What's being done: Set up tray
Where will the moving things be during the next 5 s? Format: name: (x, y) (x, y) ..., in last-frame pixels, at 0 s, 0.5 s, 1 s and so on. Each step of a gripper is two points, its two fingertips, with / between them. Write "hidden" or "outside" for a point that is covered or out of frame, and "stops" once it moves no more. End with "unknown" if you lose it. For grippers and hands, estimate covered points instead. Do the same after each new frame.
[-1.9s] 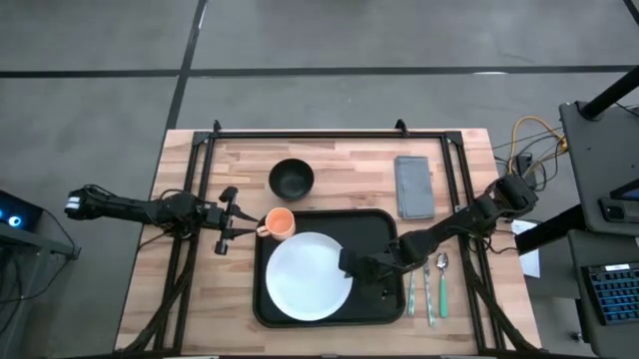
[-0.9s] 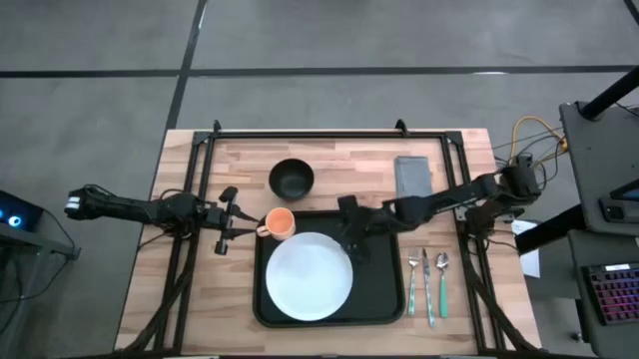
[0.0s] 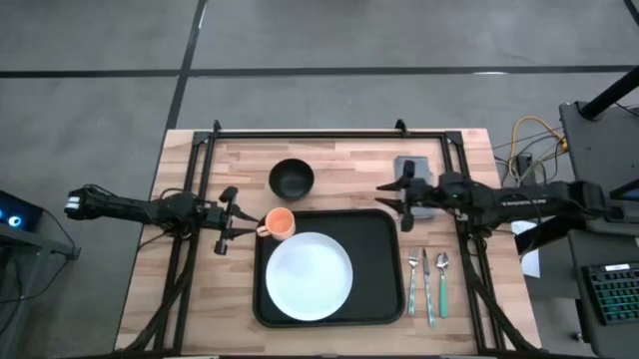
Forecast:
robot's left gripper: (258, 222)/(257, 229) (258, 221)/(257, 229) (258, 215)/(258, 222) (255, 206)/(255, 214) (246, 181)/(248, 188) (255, 158)/(259, 164) (291, 139)/(296, 145) (301, 147)/(305, 153) (306, 164)/(309, 170) (303, 166)/(306, 172) (302, 168)/(305, 174)
robot's right gripper: (375, 198)/(375, 189) (397, 201)/(397, 192) (404, 202)/(404, 194) (410, 208)/(409, 200) (411, 213)/(409, 205) stops

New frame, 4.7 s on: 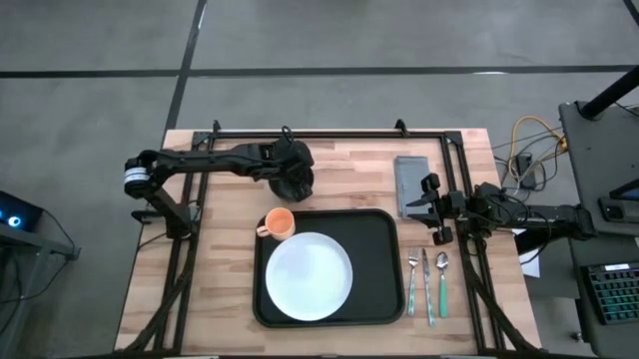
black bowl: (292, 178) (292, 178) (292, 178) (292, 178) (292, 178) (294, 179) (299, 179) (304, 180) (312, 190) (319, 215) (316, 241)
robot's left gripper: (302, 167)/(305, 173) (302, 167)/(306, 175) (299, 163)/(308, 179) (300, 178)/(309, 193) (300, 179)/(309, 194) (297, 183)/(306, 198) (303, 191)/(304, 193) (311, 194)/(311, 194) (317, 211)/(317, 211) (324, 241)/(324, 241) (314, 269)/(314, 269)

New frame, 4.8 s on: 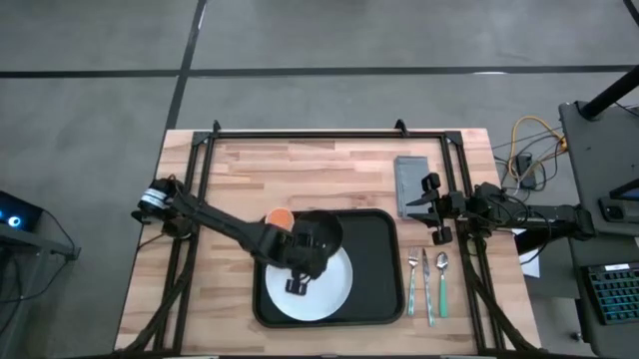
black bowl: (318, 233) (313, 253) (311, 266) (309, 272) stops
robot's left gripper: (318, 259)/(318, 259) (311, 280)/(311, 280) (309, 293)/(309, 293) (306, 299)/(306, 299) (303, 298)/(303, 300) (304, 293)/(300, 302) (307, 278)/(302, 287) (293, 228)/(292, 238) (271, 200)/(272, 209) (255, 197)/(256, 206) (243, 202)/(242, 211)

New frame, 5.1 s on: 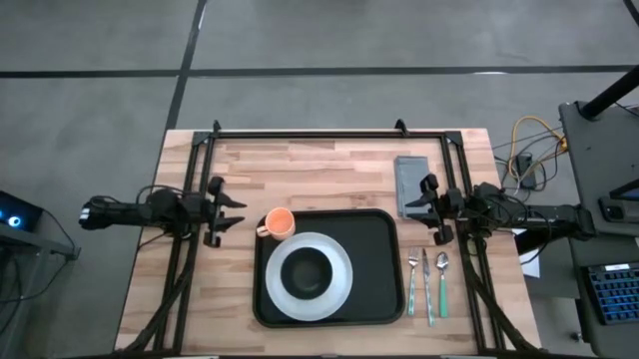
robot's left gripper: (244, 206)/(243, 215) (250, 212)/(248, 222) (255, 216)/(254, 225) stops
robot's right gripper: (407, 214)/(405, 206) (408, 213)/(406, 206) (408, 214)/(406, 206) (399, 218)/(397, 211) (394, 208)/(394, 201) (413, 205)/(415, 198) (409, 219)/(411, 213) (405, 224)/(408, 216) (402, 226)/(408, 209) (401, 223)/(406, 208) (403, 218)/(409, 206)

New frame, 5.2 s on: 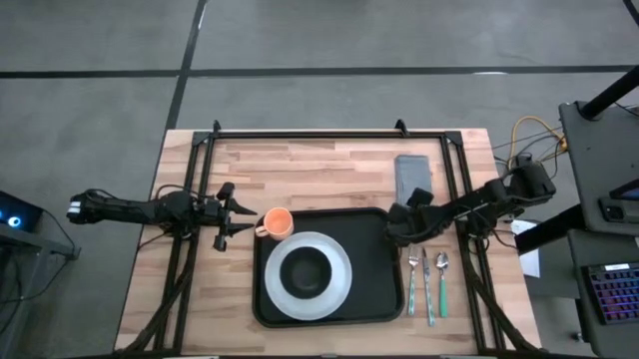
gray folded napkin: (413, 184) (411, 186) (409, 188) (400, 195) (381, 206) (380, 221) (371, 248) (370, 256) (370, 259) stops
robot's right gripper: (402, 217)/(407, 206) (402, 214)/(402, 214) (400, 211)/(400, 211) (395, 216)/(395, 216) (386, 225)/(386, 225) (384, 245)/(384, 245) (372, 266)/(372, 266) (370, 279)/(370, 279) (366, 285)/(366, 285) (367, 291)/(367, 282) (373, 289)/(373, 276)

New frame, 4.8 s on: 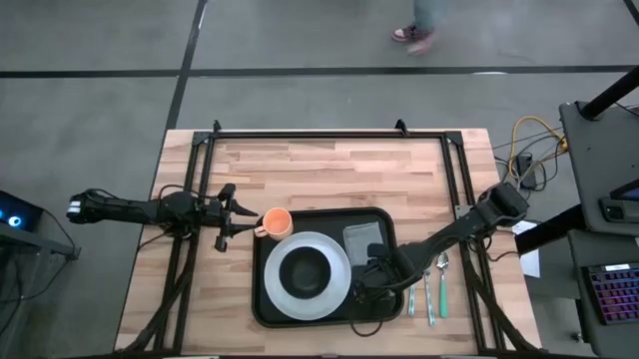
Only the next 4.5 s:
robot's right gripper: (370, 291)/(370, 279) (379, 283)/(382, 271) (390, 277)/(395, 266) (408, 270)/(417, 263) (408, 277)/(418, 272) (410, 281)/(420, 275) (408, 280)/(418, 275) (408, 282)/(412, 280) (412, 278)/(413, 278) (418, 276)/(419, 276)

